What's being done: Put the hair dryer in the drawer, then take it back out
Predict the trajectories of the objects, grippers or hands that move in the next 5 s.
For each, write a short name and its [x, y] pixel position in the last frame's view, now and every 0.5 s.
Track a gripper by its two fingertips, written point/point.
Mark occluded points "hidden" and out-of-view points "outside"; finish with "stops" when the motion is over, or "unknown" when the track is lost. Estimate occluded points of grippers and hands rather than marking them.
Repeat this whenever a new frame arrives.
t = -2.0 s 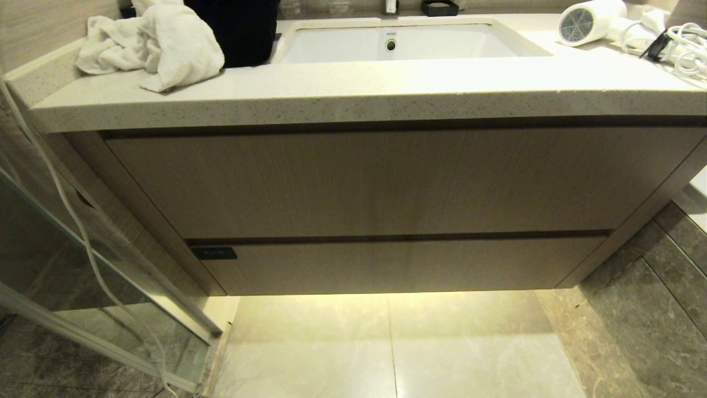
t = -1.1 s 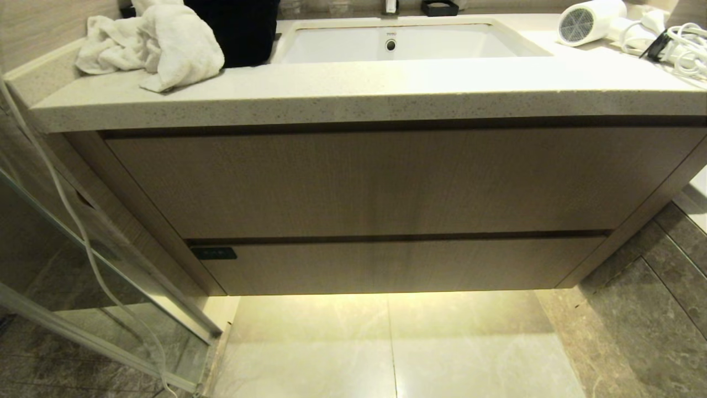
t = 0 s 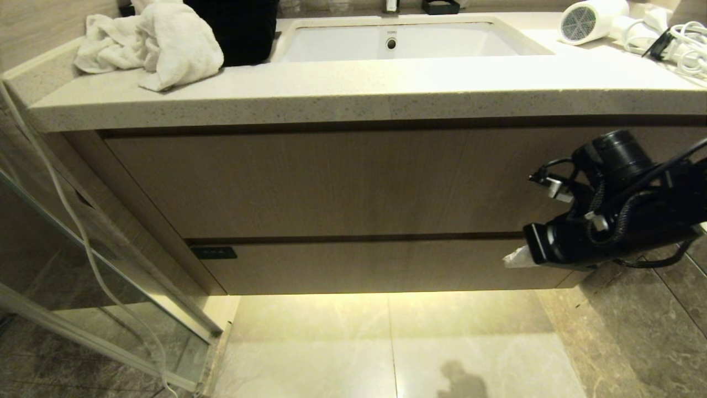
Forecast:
robot's right gripper: [504, 263]/[505, 263] [453, 274]/[476, 274] [438, 266]/[469, 264] [441, 278]/[474, 263] [457, 304]/[478, 271] [461, 290]/[475, 248] [447, 296]/[460, 253] [445, 298]/[452, 252] [440, 286]/[449, 242] stops

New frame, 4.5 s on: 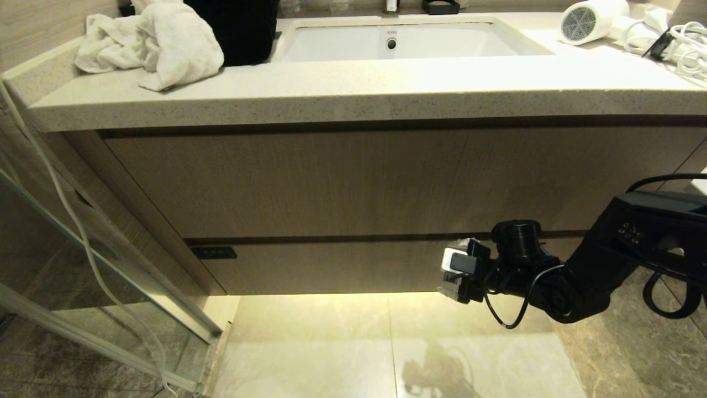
wooden drawer: [393, 265] [393, 265] [393, 265] [393, 265] [393, 266] [394, 270] [395, 279] [397, 287] stops
robot's right gripper: [440, 288]/[449, 245] [437, 285]/[446, 242] [433, 280]/[444, 238] [431, 280]/[442, 239] [436, 285]/[446, 245] [445, 297]/[457, 258] [454, 304]/[467, 265] [457, 305]/[471, 267] [469, 318]/[483, 277] [484, 298]/[507, 264] [530, 327]/[556, 296]

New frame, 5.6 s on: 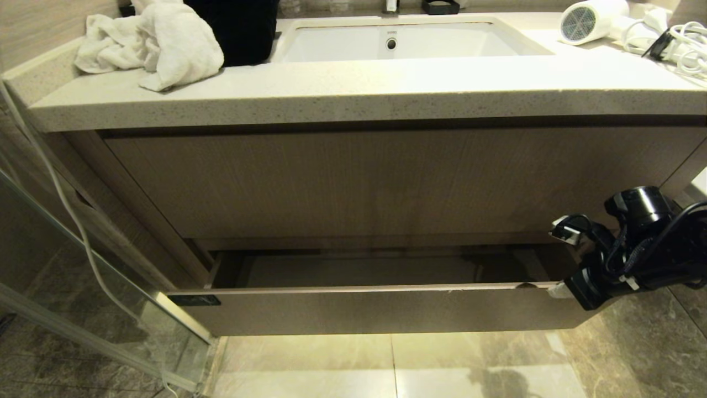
wooden drawer: [398, 291] [400, 297] [402, 306] [405, 318] [407, 326] stops
white hair dryer with cord: [634, 35] [634, 35] [634, 35] [634, 35] [634, 35] [634, 35] [634, 35] [634, 35] [634, 35] [633, 37] [620, 59]
robot's right gripper: [549, 292]/[556, 287] [573, 268]/[574, 268] [646, 270]/[647, 270] outside outside outside outside stops

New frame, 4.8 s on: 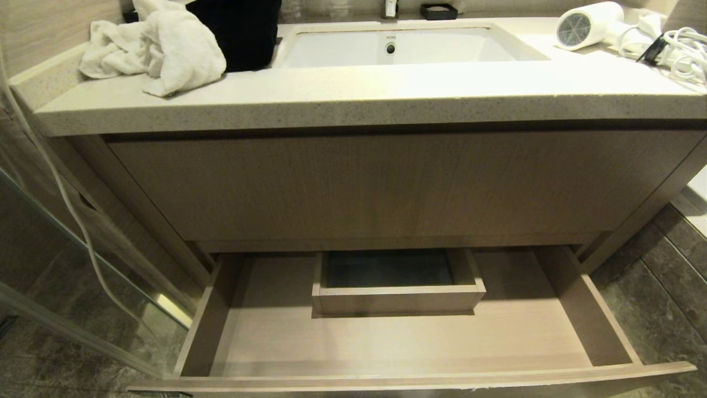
wooden drawer: [407, 328] [403, 335] [401, 344] [398, 354] [395, 357] [395, 359] [394, 359] [394, 359] [395, 361] [397, 373] [398, 382]
white hair dryer with cord: [632, 40] [601, 87] [593, 118] [575, 150] [562, 169] [557, 178] [556, 180] [556, 180] [558, 183] [577, 203] [594, 223]

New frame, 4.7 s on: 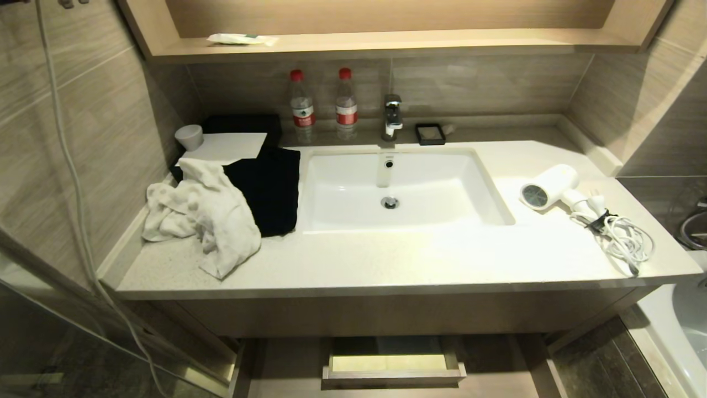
wooden drawer: [398, 378] [398, 386] [398, 394] hidden hidden hidden hidden hidden hidden hidden hidden
white hair dryer with cord: [585, 212] [601, 233] [617, 254] [628, 268] stops

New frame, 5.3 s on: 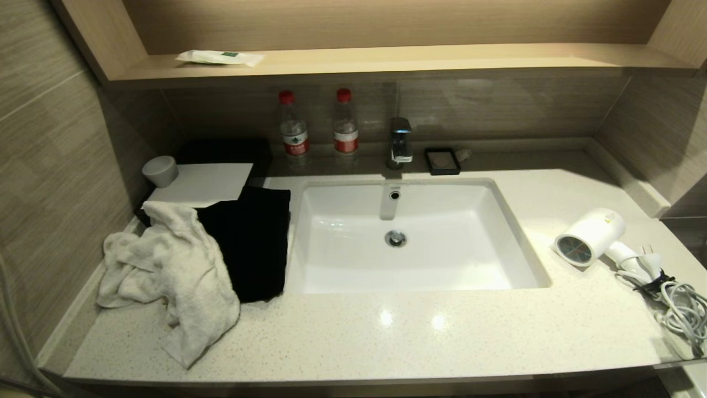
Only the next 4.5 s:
robot's right gripper: outside outside [688, 301]/outside [665, 302]/[689, 287] [655, 307]/[677, 289] [641, 302]/[661, 284] [638, 299]/[653, 281] [639, 295]/[648, 284] [649, 287]/[660, 277] [662, 276]/[674, 265]

